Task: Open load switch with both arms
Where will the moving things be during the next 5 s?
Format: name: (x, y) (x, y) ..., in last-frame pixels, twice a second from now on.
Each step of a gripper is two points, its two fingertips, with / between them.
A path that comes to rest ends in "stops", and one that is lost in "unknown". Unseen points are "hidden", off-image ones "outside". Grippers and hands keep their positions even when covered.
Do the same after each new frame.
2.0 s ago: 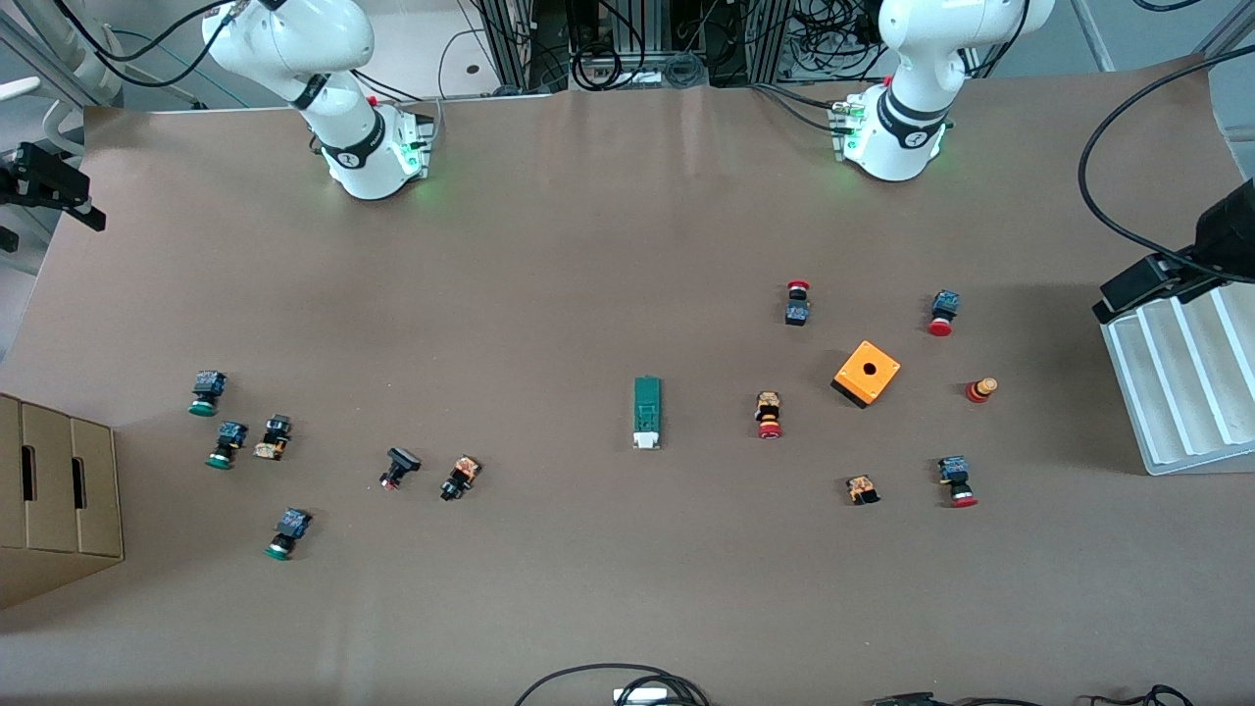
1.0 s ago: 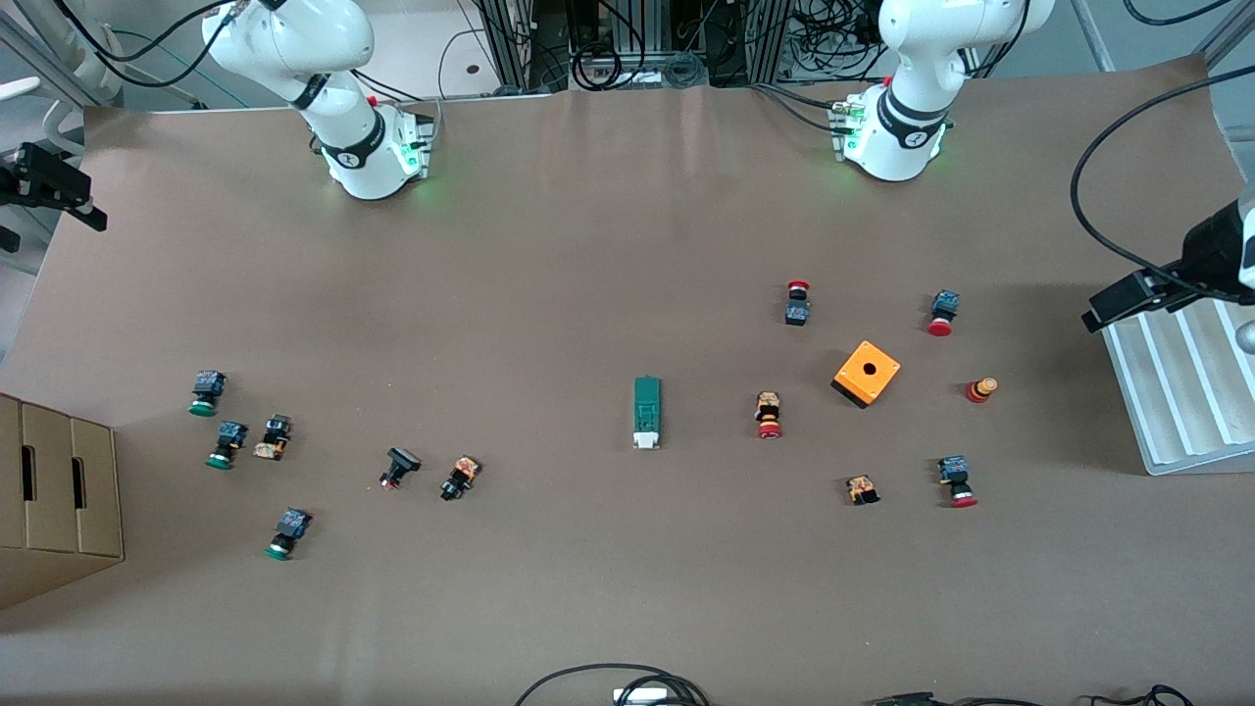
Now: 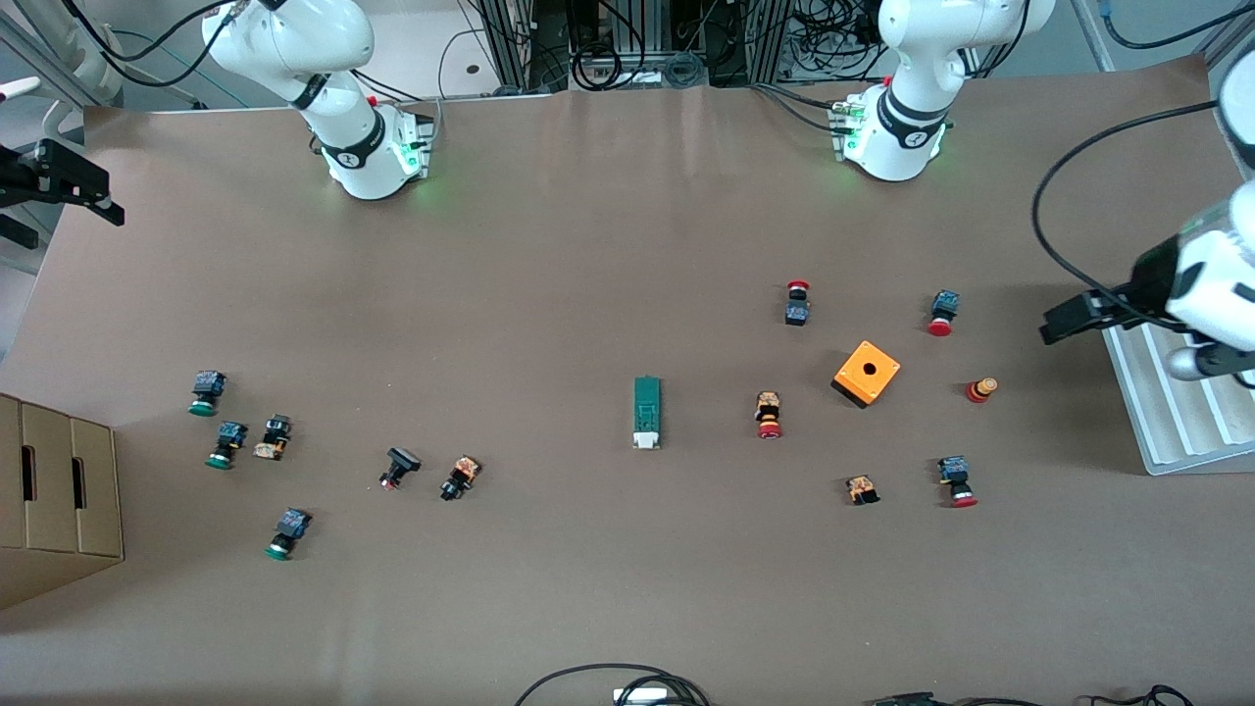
robot's left gripper: (1048, 337)/(1120, 322) (969, 325)/(1048, 313) (851, 290)/(930, 279) (771, 231)/(848, 218) (704, 197)/(778, 181) (630, 203)/(699, 189) (598, 185)/(660, 174) (618, 213)/(675, 206) (626, 249)/(681, 245) (616, 285)/(668, 279) (627, 325)/(679, 317)
robot's right gripper: (41, 241)/(120, 219) (41, 241)/(120, 220) (41, 241)/(120, 220) (43, 244)/(122, 222) (43, 244)/(122, 223) (43, 244)/(122, 223) (43, 244)/(122, 223) (45, 246)/(124, 225) (47, 250)/(125, 229) (51, 252)/(129, 230) (60, 265)/(137, 242)

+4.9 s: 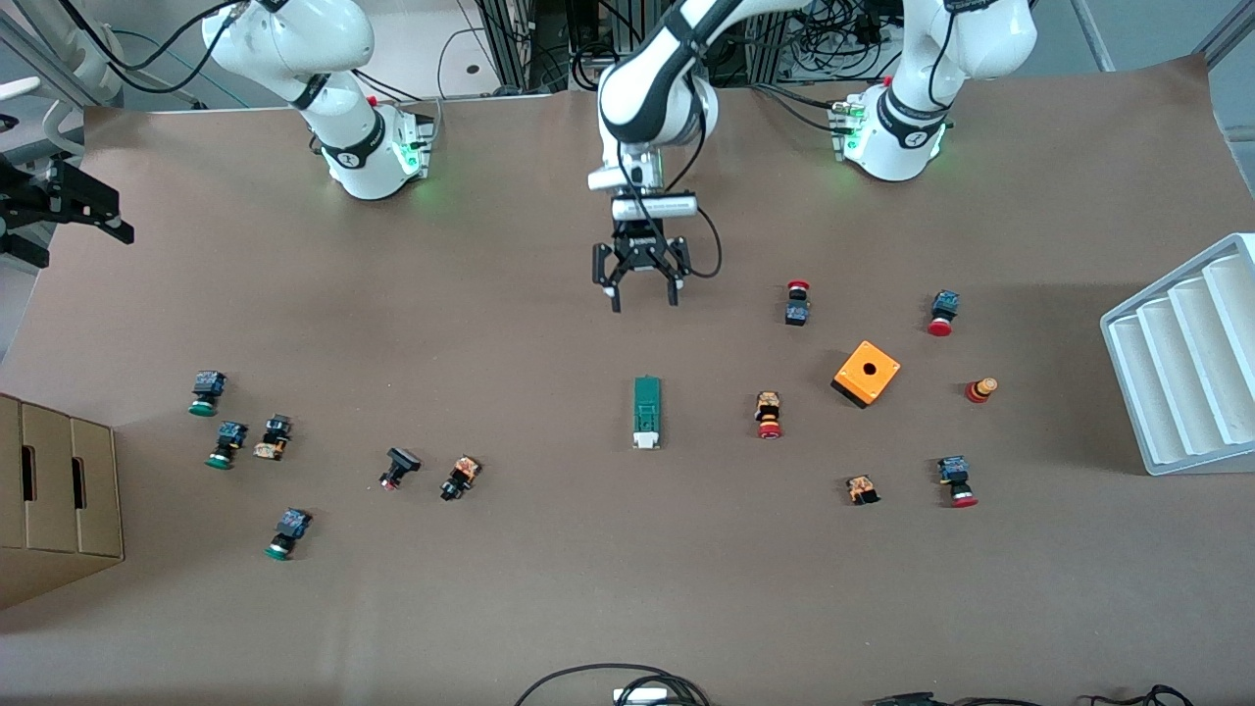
robot's left gripper: (620, 316)/(672, 309) (632, 332)/(685, 324) (632, 349)/(683, 339) (626, 367)/(676, 358) (626, 385)/(675, 377) (619, 396)/(668, 388) (613, 402)/(663, 393) (623, 409)/(672, 398) (620, 410)/(669, 400) (612, 401)/(661, 392) (615, 400)/(664, 391)
robot's right gripper: (53, 260)/(131, 238) (73, 282)/(149, 259) (94, 324)/(169, 301) (134, 356)/(207, 337) (168, 378)/(239, 362) (199, 385)/(268, 369) (247, 391)/(315, 380) (267, 393)/(333, 384) (311, 391)/(374, 385) (368, 406)/(429, 399) (446, 420)/(506, 406)

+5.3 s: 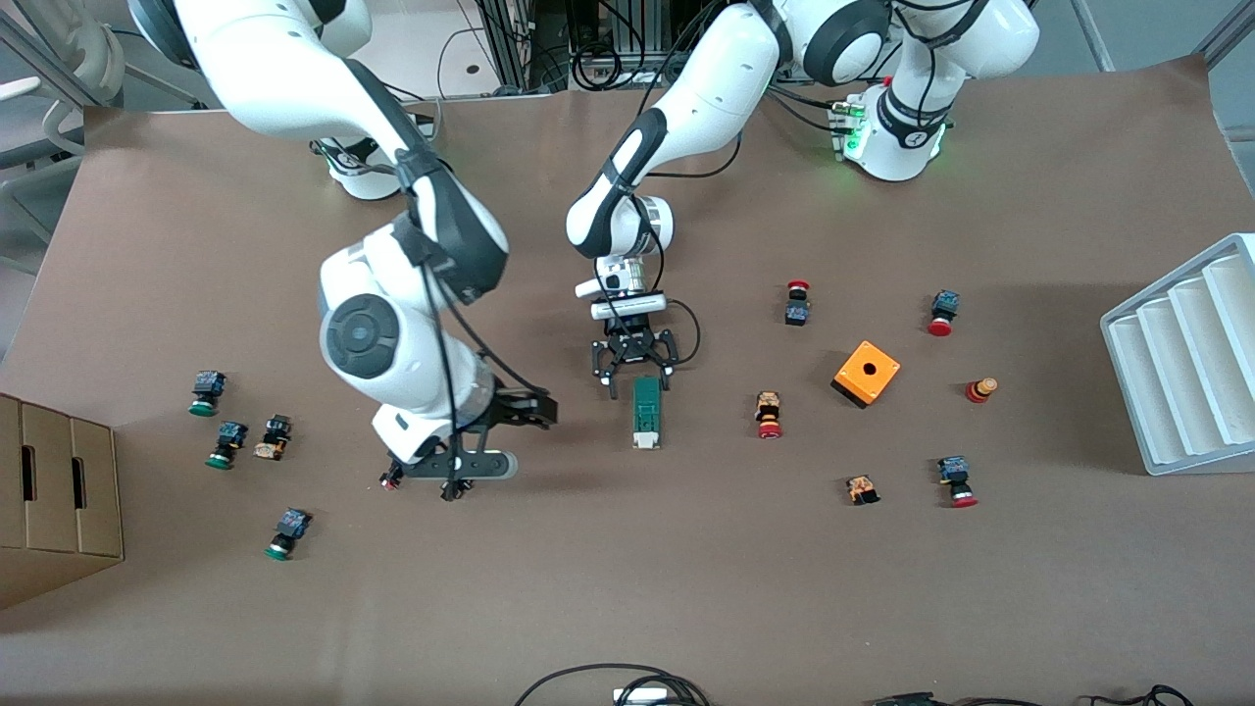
robot's right gripper: (485, 424)/(546, 423) (535, 401)/(587, 427) (565, 384)/(603, 428) (596, 395)/(617, 447) (626, 408)/(638, 460) (640, 414)/(649, 458) (646, 420)/(654, 458) stops

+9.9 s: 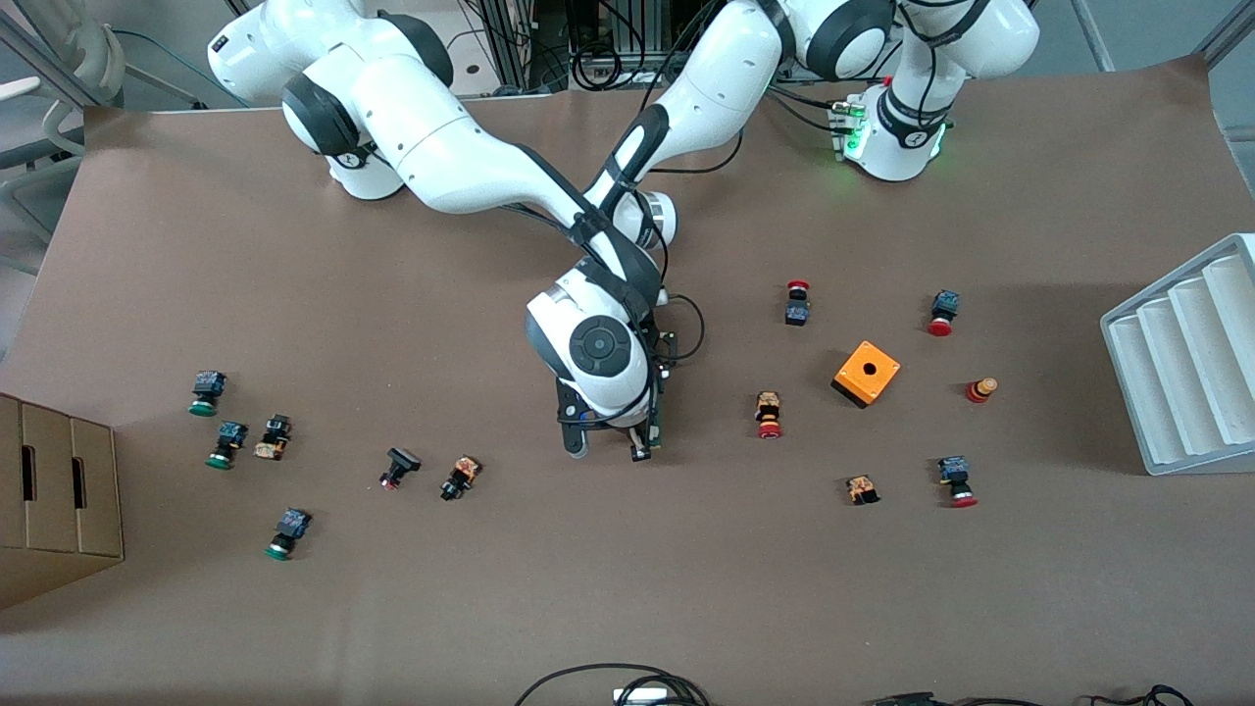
robot's right gripper: (640, 423)/(644, 444) (643, 417)/(645, 426) (644, 416)/(646, 425) (646, 397)/(652, 422) (644, 398)/(651, 425) (646, 409)/(648, 419) stops

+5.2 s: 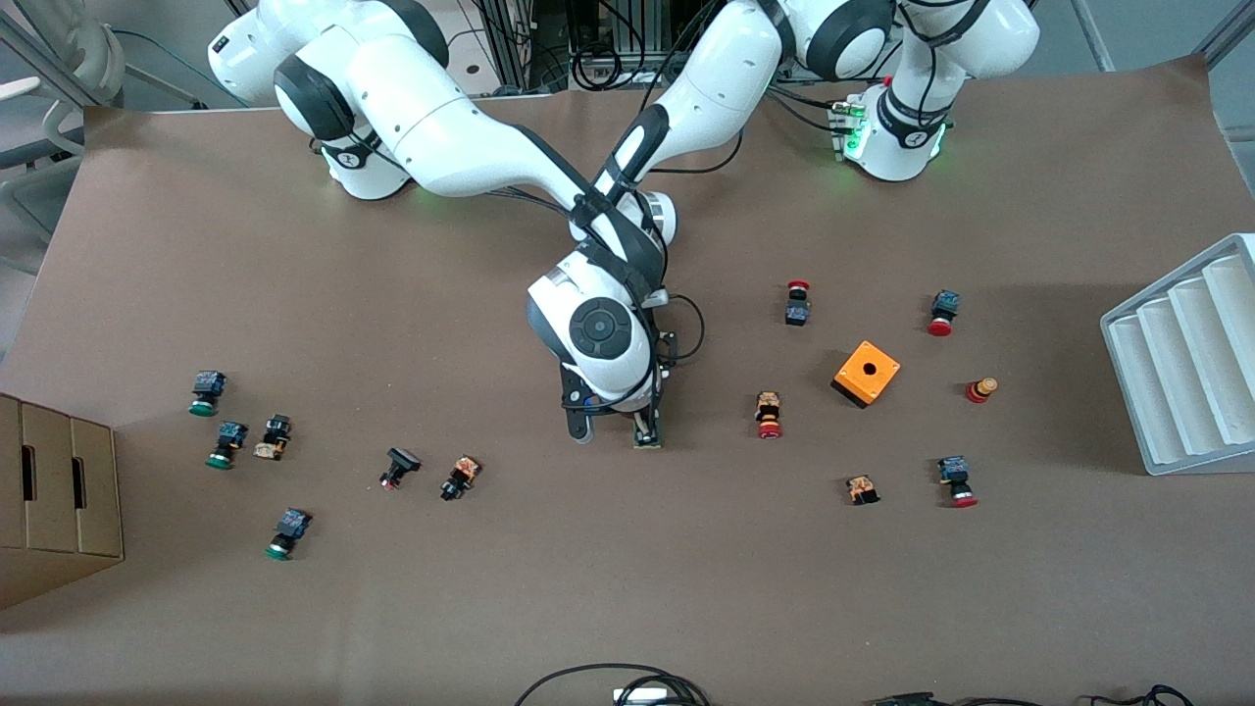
robot's right gripper: (648, 417)/(649, 421) (643, 411)/(644, 415) (643, 403)/(645, 410) (644, 399)/(645, 407) (646, 394)/(648, 402) (646, 394)/(649, 401) (647, 393)/(649, 401) (647, 393)/(649, 400) (640, 393)/(646, 421) (602, 390)/(623, 442) (501, 365)/(542, 412)

